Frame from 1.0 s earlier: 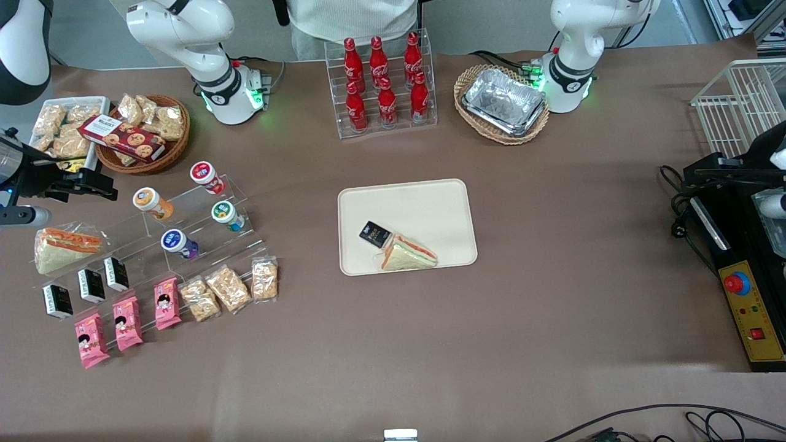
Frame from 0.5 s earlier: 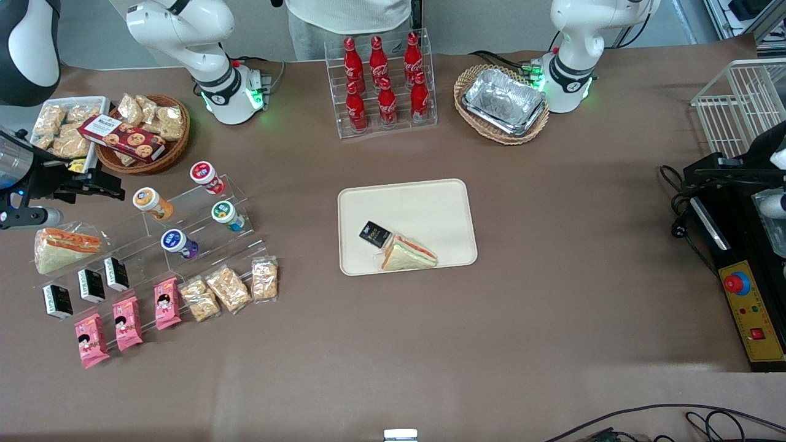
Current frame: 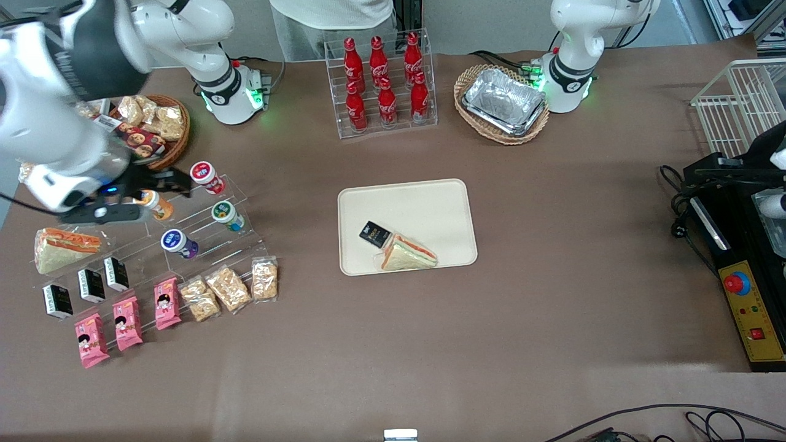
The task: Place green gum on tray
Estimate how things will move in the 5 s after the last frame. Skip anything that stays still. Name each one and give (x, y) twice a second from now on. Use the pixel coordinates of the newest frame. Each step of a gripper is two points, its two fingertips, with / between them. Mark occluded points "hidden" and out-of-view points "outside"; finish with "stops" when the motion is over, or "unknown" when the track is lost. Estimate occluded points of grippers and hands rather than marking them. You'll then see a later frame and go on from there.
green gum bottle: (227, 216) (227, 216) (227, 216) (227, 216) (227, 216) (227, 216) (228, 216) (233, 217) (227, 214) (185, 172) (256, 170)
gripper: (144, 196)/(188, 193) (167, 184)/(209, 182) (178, 193)/(217, 189) (184, 205)/(221, 200) (197, 216)/(232, 211) (207, 212)/(240, 209) (211, 211)/(242, 207) (220, 213)/(241, 211) (216, 210)/(236, 207) (168, 163)/(193, 159) (223, 153)/(247, 153)

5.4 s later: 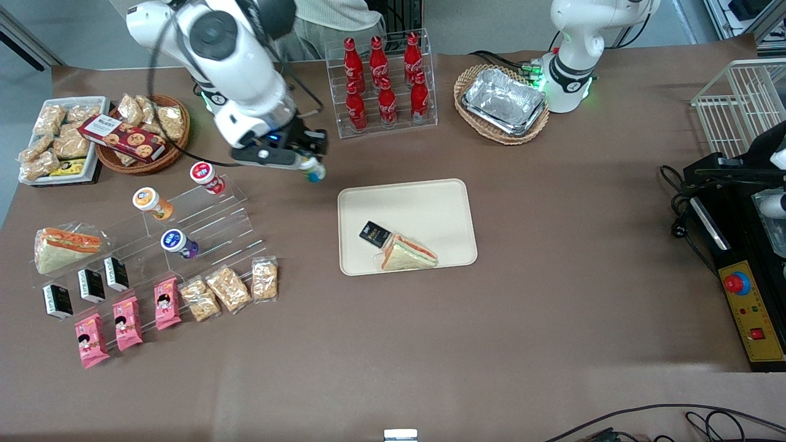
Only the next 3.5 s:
green gum bottle: (311, 168) hidden hidden hidden hidden hidden hidden (355, 201)
gripper: (296, 156)/(320, 158) (327, 185)/(349, 187) (341, 198)/(362, 200) (351, 198)/(370, 199) (347, 196)/(373, 200) (330, 195)/(362, 202) (242, 189)/(278, 198) (104, 220)/(144, 226)

